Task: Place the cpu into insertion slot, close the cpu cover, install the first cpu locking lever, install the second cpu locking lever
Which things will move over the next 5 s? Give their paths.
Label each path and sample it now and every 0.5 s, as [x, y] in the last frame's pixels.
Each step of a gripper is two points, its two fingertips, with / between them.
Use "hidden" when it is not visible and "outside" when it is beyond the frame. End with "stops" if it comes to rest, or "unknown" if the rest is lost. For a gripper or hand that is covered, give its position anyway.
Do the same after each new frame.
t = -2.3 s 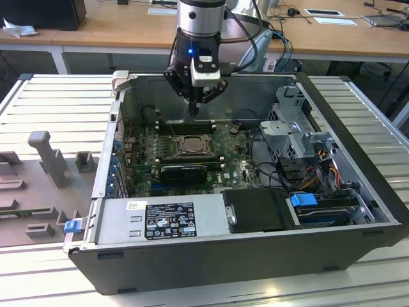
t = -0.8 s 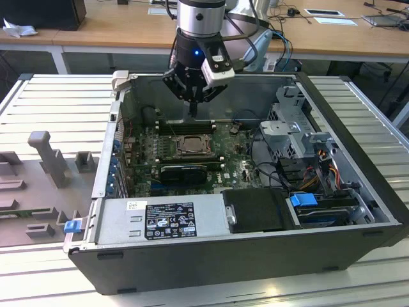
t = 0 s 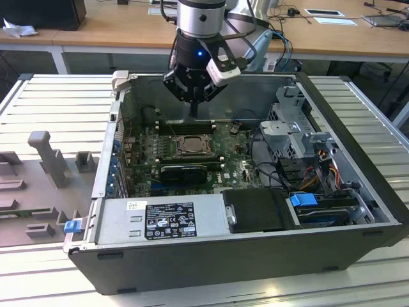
gripper: [194, 116]/[193, 116] [194, 117]/[193, 117] [187, 118]/[187, 118] [172, 121]/[172, 121] [168, 124]/[167, 124] [161, 125]/[161, 125] [160, 125]/[160, 125] [160, 122]/[160, 122] [161, 121]/[161, 121] [166, 121]/[165, 121] [170, 122]/[170, 122]

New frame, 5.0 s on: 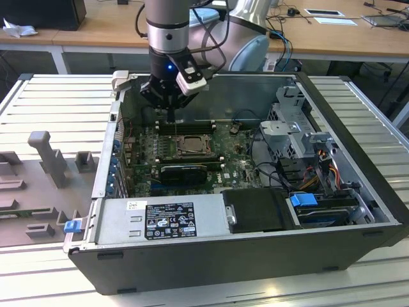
metal CPU locking lever: [175, 123] [186, 127] [190, 129] stops
gripper: [170, 122]/[170, 122] [178, 122]/[177, 122] [183, 121]/[183, 121] [184, 122]/[184, 122] [186, 122]/[186, 122] [188, 123]/[188, 123] [188, 124]/[188, 124] [188, 125]/[188, 125] [190, 127]/[190, 127] [194, 128]/[193, 128] [195, 129]/[195, 129]

